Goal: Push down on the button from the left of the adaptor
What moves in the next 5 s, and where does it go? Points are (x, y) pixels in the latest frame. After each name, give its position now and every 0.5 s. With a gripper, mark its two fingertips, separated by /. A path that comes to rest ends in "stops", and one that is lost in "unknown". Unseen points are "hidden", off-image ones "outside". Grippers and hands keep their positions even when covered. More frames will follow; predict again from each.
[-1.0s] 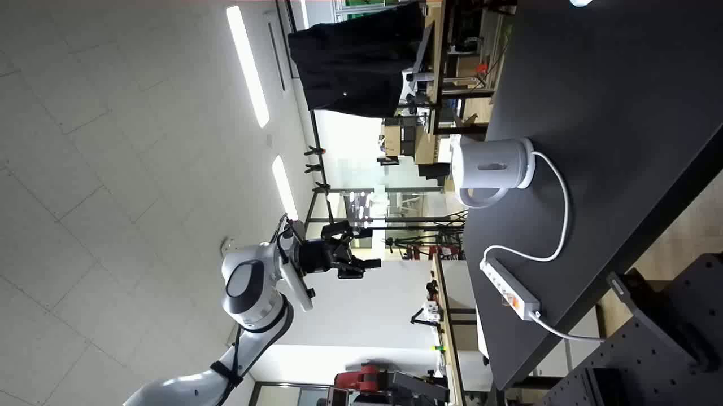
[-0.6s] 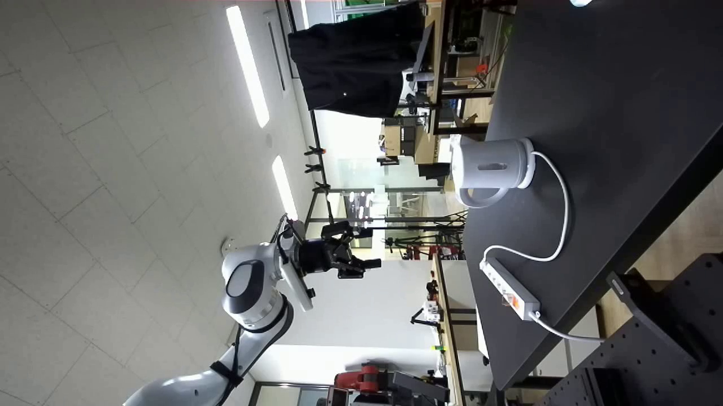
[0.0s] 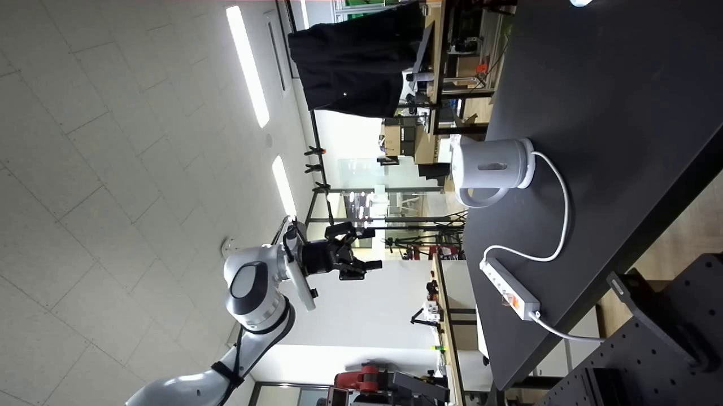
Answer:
gripper: (374, 233)/(381, 262) (400, 255)/(396, 284) (429, 284)/(424, 297) (434, 293)/(434, 295) (434, 293)/(434, 294) (454, 296)/(454, 296) (482, 308)/(482, 309) (495, 301)/(495, 301) (494, 299)/(494, 299) (500, 297)/(500, 298) (511, 301)/(511, 301)

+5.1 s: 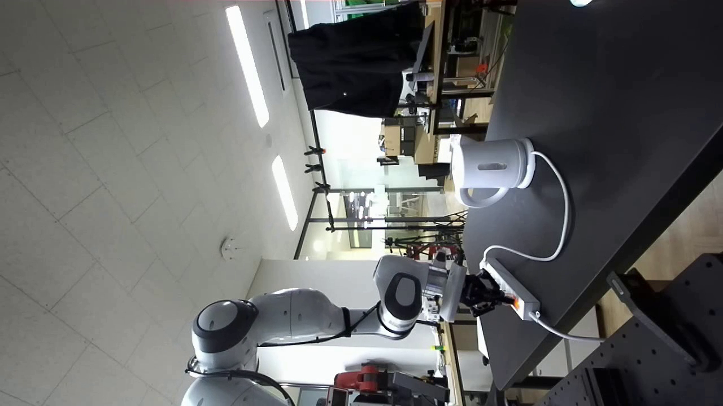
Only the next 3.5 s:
gripper: (513, 301)/(513, 301) (516, 303)/(516, 303) (516, 301)/(515, 301) (515, 299)/(515, 299) (515, 297)/(515, 298) (511, 301)/(511, 301) (484, 308)/(483, 312) (474, 303)/(470, 321)

